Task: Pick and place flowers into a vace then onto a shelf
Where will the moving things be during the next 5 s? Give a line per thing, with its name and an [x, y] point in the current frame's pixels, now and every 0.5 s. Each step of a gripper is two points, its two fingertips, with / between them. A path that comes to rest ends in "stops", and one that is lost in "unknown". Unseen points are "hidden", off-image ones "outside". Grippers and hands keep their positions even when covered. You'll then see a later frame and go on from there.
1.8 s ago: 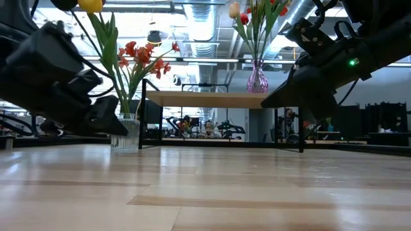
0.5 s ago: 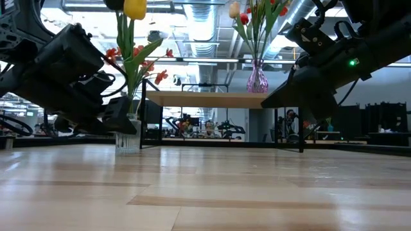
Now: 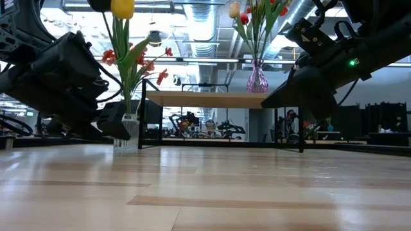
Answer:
clear ribbed glass vase: [127, 133] [125, 133] [128, 133] [127, 133] [127, 133] [128, 132] [131, 122] [138, 91] [151, 50] [161, 50] [175, 62]
yellow and dark tulip bunch: [124, 53] [116, 53] [145, 55] [146, 56] [142, 55] [137, 51] [129, 32] [126, 8] [148, 2] [162, 4] [171, 12]
orange-red flower bunch: [134, 73] [134, 73] [135, 73] [134, 73] [136, 74] [139, 74] [141, 63] [143, 36] [154, 9] [169, 8] [180, 21]
robot's left gripper: [108, 141]/[129, 140] [107, 140]/[128, 139] [118, 133]/[139, 133] [118, 135]/[138, 135] [121, 135]/[134, 135] [121, 135]/[133, 135] [123, 127]/[135, 124] [133, 95]/[144, 89] [146, 54]/[157, 48] [155, 51]/[165, 48] [168, 61]/[178, 58]

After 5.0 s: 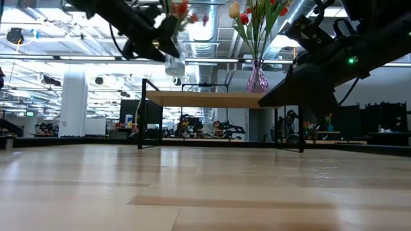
clear ribbed glass vase: [175, 62] [175, 75] [173, 74] [173, 81] [173, 81] [173, 81] [176, 81] stops
yellow and dark tulip bunch: [171, 12] [172, 19] [170, 18] [175, 24] [177, 25] [179, 26] stops
orange-red flower bunch: [180, 21] [184, 36] [175, 35] [180, 40] stops
robot's left gripper: [168, 61]/[178, 58] [170, 76]/[179, 74] [167, 75]/[178, 73] [168, 82]/[179, 81] [168, 84]/[180, 83] [167, 85]/[179, 85] [170, 84]/[182, 84] [169, 84]/[184, 85] [166, 80]/[180, 82] [162, 76]/[177, 78] [149, 65]/[164, 66]

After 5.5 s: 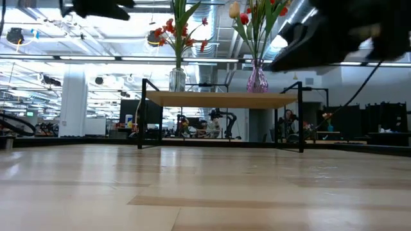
robot's left gripper: [134, 22]/[140, 12] outside [95, 15]/outside [86, 44]/[56, 26] stops
robot's right gripper: [265, 75]/[265, 75] [321, 12]/[321, 12] [338, 30]/[338, 30] [340, 43]/[340, 43] [332, 69]/[332, 69] stops

